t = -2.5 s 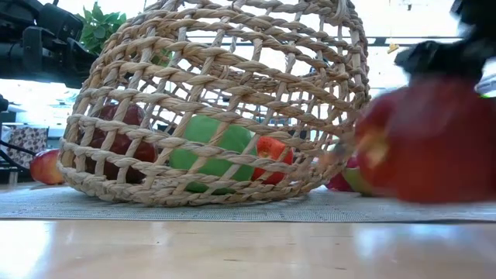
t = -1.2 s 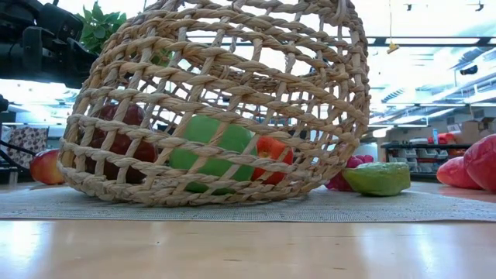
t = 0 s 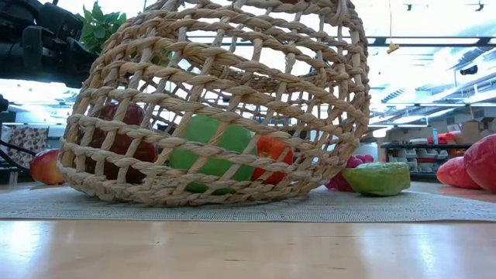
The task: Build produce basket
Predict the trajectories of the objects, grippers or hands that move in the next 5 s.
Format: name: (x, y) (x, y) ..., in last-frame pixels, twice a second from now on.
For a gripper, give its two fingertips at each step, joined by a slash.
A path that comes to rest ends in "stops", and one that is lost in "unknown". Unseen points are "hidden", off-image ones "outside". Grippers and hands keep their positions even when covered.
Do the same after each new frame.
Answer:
red apple: (288, 0) (284, 0) (285, 0) (285, 0) (282, 0) (266, 0) (246, 14) (223, 57) (203, 93) (164, 146) (144, 139)
robot's right gripper: (282, 3)/(283, 9) (285, 25)/outside (287, 15)/outside (289, 7)/outside (286, 16)/outside (287, 22)/outside (264, 55)/(252, 29) (246, 89)/(233, 81) (221, 124)/(217, 115) (201, 105)/(206, 104) (233, 22)/(238, 37)

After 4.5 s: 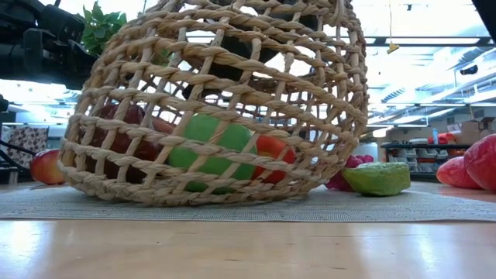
woven basket: (220, 97) (219, 98) (219, 98) (219, 98) (219, 98) (219, 98) (219, 98) (219, 98) (213, 97) (207, 96) (200, 95)
red apple: (164, 146) (144, 139) (144, 139) (144, 139) (144, 139) (144, 139) (144, 139) (144, 139) (136, 140) (127, 143) (117, 145)
green starfruit: (377, 178) (377, 178) (377, 178) (377, 178) (377, 178) (377, 178) (377, 178) (378, 178) (389, 174) (403, 168) (417, 163)
robot's right gripper: (201, 105)/(206, 104) (233, 22)/(238, 37) (326, 1)/(320, 24) (384, 51)/(373, 61) (397, 128)/(379, 126) (399, 157)/(371, 150) (404, 173)/(375, 161) (408, 176)/(382, 168) (413, 176)/(393, 173) (422, 175)/(407, 177) (448, 155)/(429, 163)

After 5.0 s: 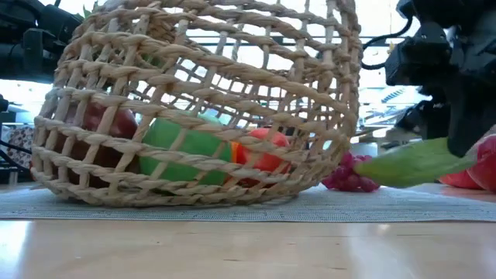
green starfruit: (417, 163) (388, 77) (364, 8) (285, 0) (283, 0) (284, 0) (288, 0) hidden (290, 0) (284, 0) (277, 29)
robot's right gripper: (448, 155)/(429, 163) (430, 75)/(417, 83) (372, 9)/(366, 17) (318, 1)/outside (318, 1)/outside outside (317, 21)/(312, 8) outside/(312, 2) outside/(307, 12) outside/(305, 13) (319, 54)/(319, 69)

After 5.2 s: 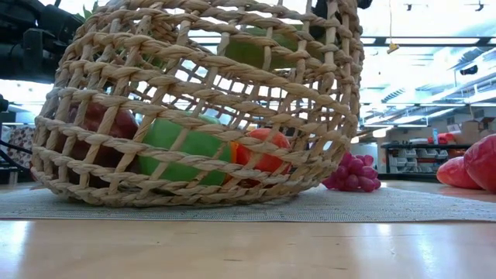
green starfruit: (274, 48) (261, 140) (265, 150) (269, 161) (271, 167) stops
red pomegranate: hidden hidden hidden hidden hidden hidden hidden hidden (494, 139) (446, 28) hidden
robot's right gripper: (314, 54)/(312, 68) (312, 58)/(309, 73) (374, 40)/(367, 49) (454, 97)/(439, 93) outside outside outside outside outside (471, 28)/(441, 50) outside

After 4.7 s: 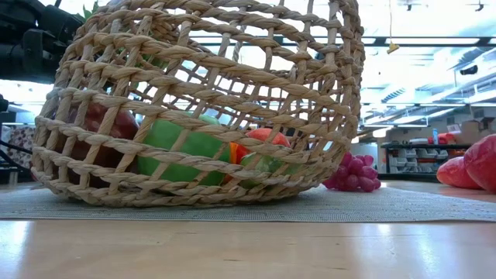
red pomegranate: hidden hidden hidden hidden hidden hidden (277, 14) (300, 50) (298, 31) (292, 5) (285, 11)
robot's right gripper: outside outside outside outside outside outside (286, 5)/(259, 20) (318, 43)/(290, 67) (308, 35)/(290, 49) outside (300, 3)/(277, 35)

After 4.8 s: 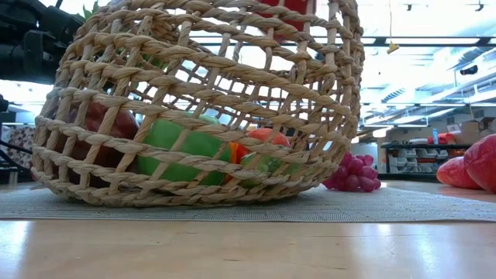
red pomegranate: (284, 10) (286, 12) (287, 32) (305, 35) (307, 27) hidden (283, 0) (267, 0) hidden (231, 26) (226, 36)
robot's left gripper: (152, 100)/(147, 99) (152, 100)/(147, 99) (152, 100)/(147, 99) (152, 100)/(147, 99) (152, 100)/(147, 99) (152, 100)/(147, 99) (152, 100)/(147, 99) (152, 100)/(147, 99) (151, 73)/(145, 66) (151, 61)/(144, 47) (178, 50)/(174, 36)
robot's right gripper: outside/(276, 28) outside/(281, 32) (302, 28)/(287, 52) (318, 30)/(299, 54) (323, 19)/(300, 47) outside outside/(278, 19) outside/(255, 14) outside (247, 13)/(244, 28) (232, 43)/(239, 59)

